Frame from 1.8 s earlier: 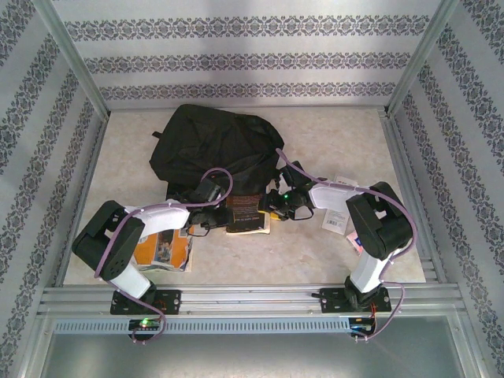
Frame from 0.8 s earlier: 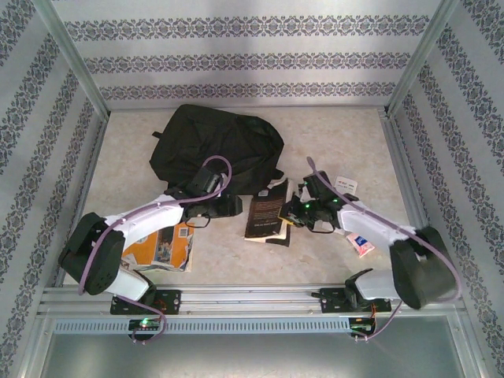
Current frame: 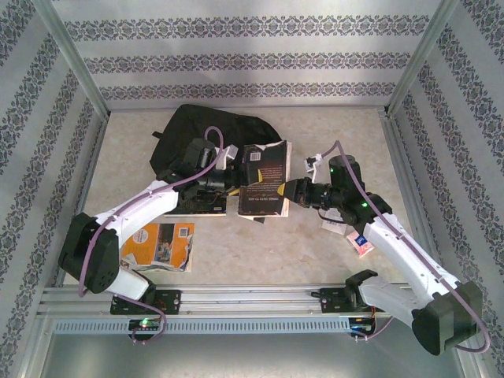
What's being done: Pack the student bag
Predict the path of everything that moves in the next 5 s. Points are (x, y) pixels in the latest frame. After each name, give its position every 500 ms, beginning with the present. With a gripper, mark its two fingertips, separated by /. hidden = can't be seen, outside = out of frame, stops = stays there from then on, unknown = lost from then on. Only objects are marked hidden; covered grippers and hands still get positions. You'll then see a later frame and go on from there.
dark brown paperback book: (265, 179) (260, 172) (243, 152) (234, 140) (253, 140) (279, 143) (306, 146) (311, 162) (317, 177) (307, 168) (293, 170)
black backpack: (217, 151) (217, 151) (217, 151) (217, 151) (217, 151) (217, 151) (217, 151) (217, 151) (217, 151) (221, 157) (225, 172)
robot's left gripper: (245, 186)/(261, 179) (255, 172)/(256, 171) (241, 153)/(241, 152) (229, 140)/(230, 138) (228, 140)/(228, 139) (230, 143)/(231, 139) (243, 129)/(260, 126) (245, 152)/(262, 161) (254, 159)/(255, 159) (240, 142)/(241, 142) (229, 163)/(234, 164)
robot's right gripper: (280, 191)/(281, 191) (278, 183)/(281, 185) (269, 170)/(279, 186) (251, 155)/(254, 168) (249, 146)/(249, 151) (257, 141)/(257, 142) (321, 152)/(322, 154) (341, 177)/(342, 179) (333, 181)/(334, 183) (323, 169)/(325, 171) (308, 170)/(309, 172)

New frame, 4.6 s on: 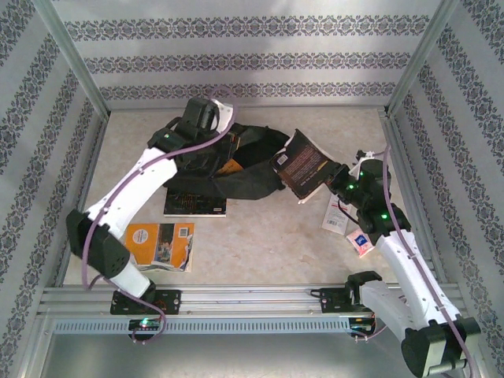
dark brown paperback book: (304, 165) (291, 172) (278, 170) (276, 170) (264, 170) (244, 172) (228, 173) hidden hidden hidden hidden
black backpack: (222, 159) (226, 176) (222, 178) (222, 178) (223, 176) (224, 173) (224, 170) (221, 164) (229, 160) stops
robot's left gripper: (236, 141)/(236, 141) (224, 164)/(237, 168) (233, 149)/(255, 154) (249, 160)/(261, 164) (243, 143)/(244, 144) (232, 137)/(234, 137) (235, 130)/(236, 130) (221, 114)/(222, 115) (233, 119)/(235, 119) (251, 138)/(252, 138) (263, 159)/(264, 159)
robot's right gripper: (321, 167)/(322, 168) (306, 172)/(307, 174) (297, 171)/(297, 173) (295, 170)/(296, 172) (294, 179)/(295, 181) (275, 185)/(276, 186) (234, 164)/(236, 166) (208, 148)/(221, 159) (253, 150)/(269, 156) (320, 169)/(341, 183) (330, 188)/(349, 202)

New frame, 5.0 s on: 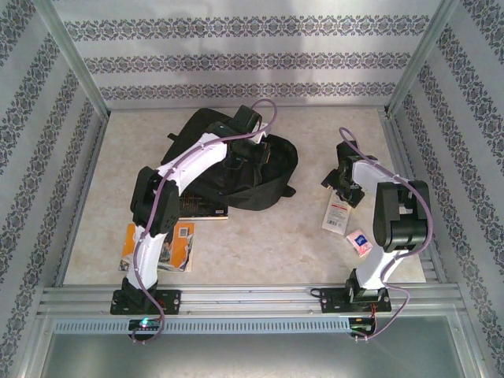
long white ruler package: (339, 206) (319, 213) (299, 220) (291, 223) (291, 223) (291, 223) (291, 221) (292, 217) (297, 211) (302, 205) (304, 203)
robot's left gripper: (263, 159)/(264, 159) (260, 158)/(263, 159) (257, 157)/(261, 158) (255, 165)/(269, 168) (279, 210)/(287, 214) (279, 214)/(282, 215) (280, 215)/(282, 216) (279, 216)/(281, 216) (281, 189)/(290, 192) (256, 155)/(275, 161) (241, 153)/(260, 164)
robot's right gripper: (330, 188)/(349, 202) (313, 197)/(327, 208) (294, 215)/(303, 221) (292, 207)/(309, 218) (310, 213)/(320, 223) (306, 211)/(314, 221) (295, 209)/(302, 217) (296, 208)/(298, 211) (309, 205)/(310, 206) (311, 194)/(312, 195) (310, 197)/(311, 198)

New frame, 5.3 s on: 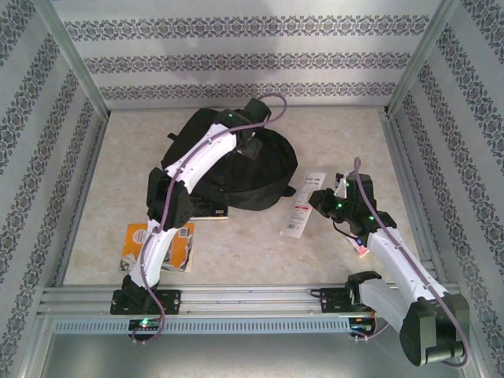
black backpack: (230, 160) (230, 160) (230, 161) (231, 161) (235, 168) (239, 174) (242, 179) stops
long white ruler package: (303, 205) (302, 200) (305, 183) (307, 166) (299, 161) (290, 156) (283, 151) (280, 150) (292, 151) (315, 151) (338, 153)
robot's left gripper: (230, 142)/(249, 151) (224, 145)/(241, 151) (232, 152)/(233, 153) (224, 132)/(225, 132) (227, 136)/(228, 136) (232, 137)/(232, 137) (217, 145)/(233, 140) (240, 170)/(259, 177) (236, 181)/(258, 196) (268, 183)/(288, 205) (274, 195)/(286, 208)
robot's right gripper: (309, 198)/(310, 199) (309, 194)/(309, 195) (309, 184)/(310, 185) (314, 162)/(314, 163) (309, 157)/(310, 157) (293, 163)/(294, 163) (288, 143)/(289, 144) (288, 147)/(288, 148) (287, 147)/(288, 148) (355, 142)/(355, 143) (361, 153)/(362, 154)

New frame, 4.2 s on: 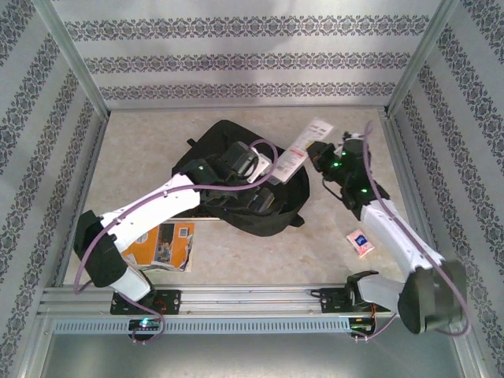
long white ruler package: (301, 150) (324, 152) (347, 154) (341, 156) (315, 158) (290, 160) (287, 164) (275, 180) (265, 170) hidden hidden
robot's left gripper: (245, 181)/(266, 198) (274, 186)/(293, 207) (280, 202)/(280, 202) (250, 171)/(251, 171) (242, 168)/(245, 169) (249, 152)/(268, 161) (260, 163)/(262, 163) (252, 140)/(254, 140) (255, 139)/(257, 140) (253, 124)/(254, 124) (251, 129)/(252, 129)
robot's right gripper: (308, 147)/(308, 147) (362, 151)/(362, 152) (361, 153)/(361, 154) (355, 154)/(355, 155) (303, 165)/(304, 166) (299, 156)/(299, 157) (299, 158)/(299, 159) (285, 177)/(285, 178) (267, 166)/(267, 167) (229, 149)/(236, 161) (239, 157)/(256, 163)

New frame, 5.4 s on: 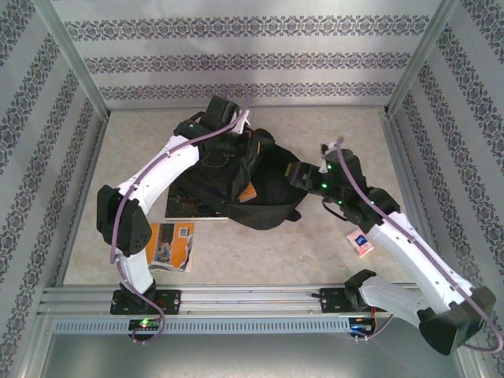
small pink and blue eraser pack: (360, 243) (360, 243) (359, 242) (351, 235) (346, 231) (346, 231) (348, 229) (346, 227) (346, 226) (322, 203) (292, 174)
robot's left gripper: (256, 149)/(257, 149) (262, 154)/(262, 154) (261, 152)/(262, 152) (261, 152)/(262, 152) (260, 152)/(261, 152) (259, 152)/(260, 152) (259, 151)/(260, 151) (259, 151)/(260, 151) (259, 151)/(260, 151) (259, 151)/(260, 151) (255, 138)/(256, 138)
robot's right gripper: (291, 169)/(310, 175) (352, 215)/(373, 237) (352, 226)/(368, 246) (353, 226)/(364, 240) (331, 191)/(346, 205) (339, 213)/(361, 233) (334, 217)/(355, 235) (336, 222)/(351, 235) (336, 217)/(349, 229) (339, 220)/(343, 223) (303, 169)/(306, 172)

